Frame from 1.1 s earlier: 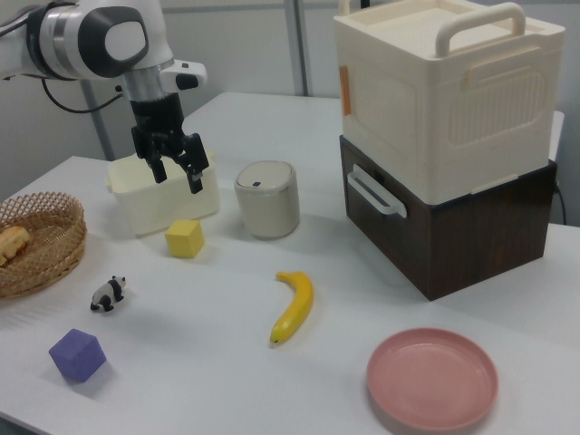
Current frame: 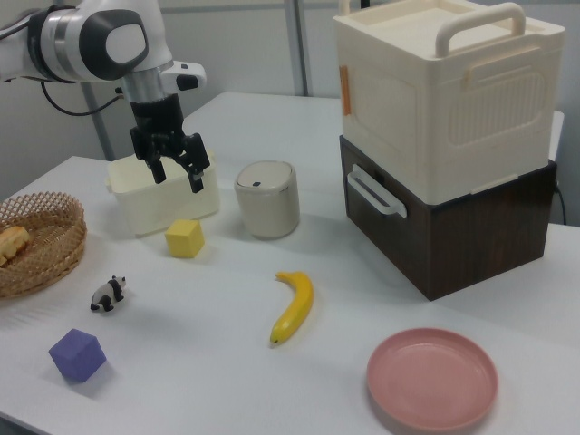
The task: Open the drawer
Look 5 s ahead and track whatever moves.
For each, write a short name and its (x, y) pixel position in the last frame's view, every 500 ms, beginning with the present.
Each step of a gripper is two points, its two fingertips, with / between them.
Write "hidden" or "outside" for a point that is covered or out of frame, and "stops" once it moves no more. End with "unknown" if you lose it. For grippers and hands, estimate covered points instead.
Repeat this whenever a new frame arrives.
gripper: (199, 191)/(164, 183) (201, 192)/(167, 184) (201, 192)/(167, 184) (201, 194)/(166, 187) (203, 199)/(166, 192) (206, 200)/(170, 194) (260, 187)/(217, 193) (338, 174)/(297, 193) (365, 179)/(336, 202) (374, 183)/(356, 202) (370, 190)/(362, 201)

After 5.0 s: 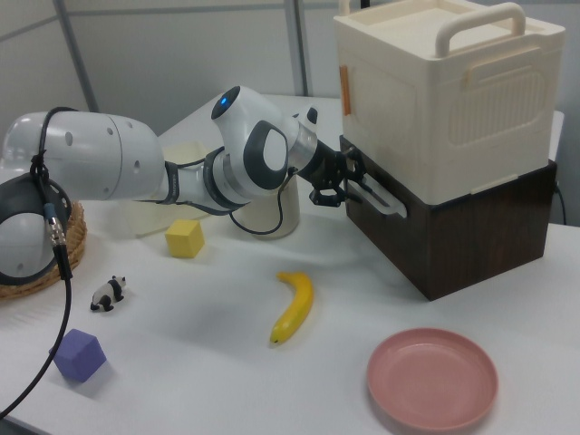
wooden drawer with white handle: (410, 188) (409, 189) (409, 189) (408, 190) (408, 190) (396, 194) (379, 199) (365, 204) (351, 208) (343, 211) (343, 211)
gripper: (370, 191)/(362, 201) (356, 185)/(349, 194) (351, 181)/(343, 191) (373, 195)/(365, 205) (373, 196)/(367, 202) (368, 197)/(363, 203) (336, 206)/(330, 212) (298, 217)/(293, 222) (290, 209)/(266, 223) (257, 199)/(217, 204) (201, 197)/(171, 188)

